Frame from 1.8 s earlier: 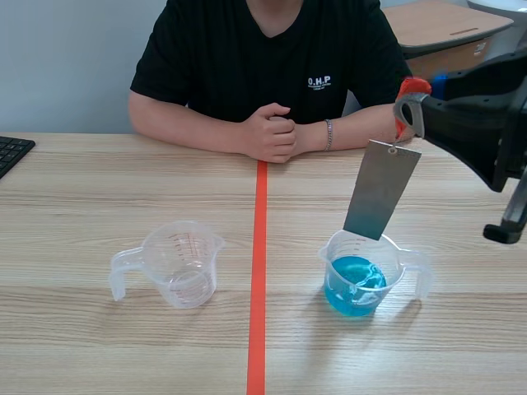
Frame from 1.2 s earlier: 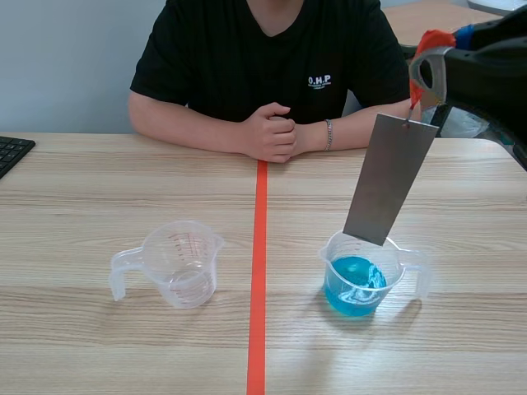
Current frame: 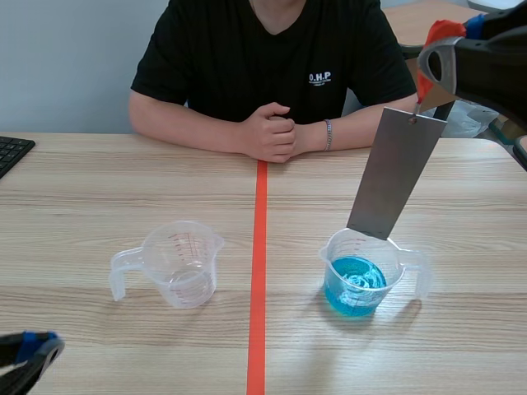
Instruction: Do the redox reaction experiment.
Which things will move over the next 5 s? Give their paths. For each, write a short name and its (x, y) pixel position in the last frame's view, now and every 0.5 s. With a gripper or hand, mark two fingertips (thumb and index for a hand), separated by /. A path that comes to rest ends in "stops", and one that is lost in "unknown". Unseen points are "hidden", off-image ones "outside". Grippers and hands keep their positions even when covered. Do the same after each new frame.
hand on the left: (289, 109)/(291, 126) (289, 108)/(291, 125) (289, 108)/(291, 124) (289, 108)/(291, 124) (289, 106)/(292, 122) (288, 103)/(295, 115) (288, 100)/(297, 108) (291, 106)/(295, 118) stops
robot's left gripper: (51, 337)/(51, 337) (175, 231)/(175, 231) (278, 212)/(278, 212) (293, 202)/(293, 202) (310, 198)/(310, 198) (308, 206)/(308, 206) (308, 206)/(308, 206) (309, 206)/(309, 206) (316, 201)/(316, 201) (318, 195)/(318, 195) (304, 222)/(304, 222)

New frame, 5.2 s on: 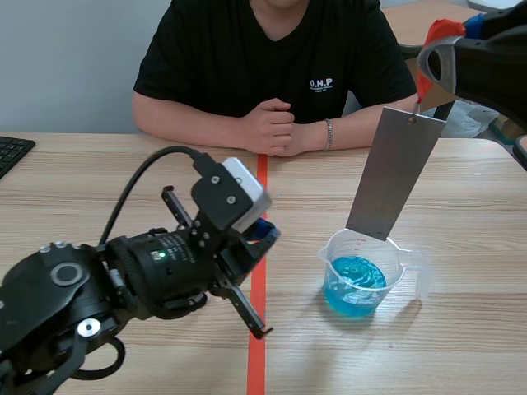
metal plate with red tape tab: (395, 169) (395, 169) (384, 159) (373, 150) (305, 133) (203, 109) (143, 148) (148, 165) (164, 180) (164, 218) (168, 232)
robot's left gripper: (265, 226)/(265, 226) (117, 268)/(117, 268) outside outside stops
robot's right gripper: (430, 62)/(431, 60) (430, 62)/(431, 60) (430, 62)/(431, 60) (429, 59)/(430, 57) (322, 12)/(323, 9) outside (103, 41)/(105, 39) (107, 58)/(109, 56) (140, 96)/(142, 94) (135, 151)/(137, 149) (143, 178)/(144, 176)

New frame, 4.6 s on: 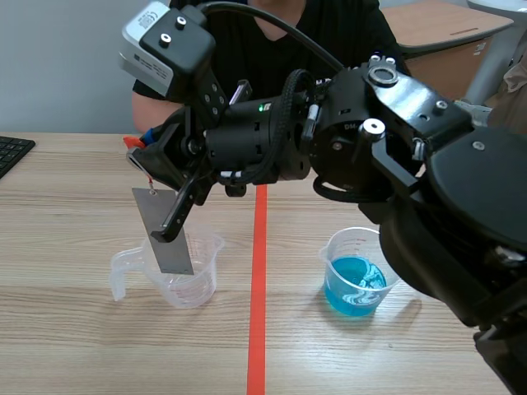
metal plate with red tape tab: (163, 226) (169, 234) (175, 241) (154, 266) (151, 277) stops
hand on the left: (290, 105)/(292, 119) (290, 105)/(292, 119) (290, 105)/(292, 119) (290, 105)/(292, 119) (290, 105)/(292, 119) (290, 105)/(292, 118) (290, 105)/(292, 118) (290, 105)/(292, 118) (285, 105)/(288, 119) (262, 108)/(268, 120) (239, 111)/(248, 122)
robot's left gripper: outside outside outside outside outside outside outside outside outside/(60, 324) (86, 170)/(161, 262) (104, 145)/(185, 233)
robot's right gripper: (137, 158)/(138, 156) (145, 179)/(146, 177) (140, 190)/(149, 175) (71, 223)/(126, 146) (106, 191)/(162, 111) (259, 162)/(317, 97) (354, 199)/(421, 135) (385, 228)/(453, 160) stops

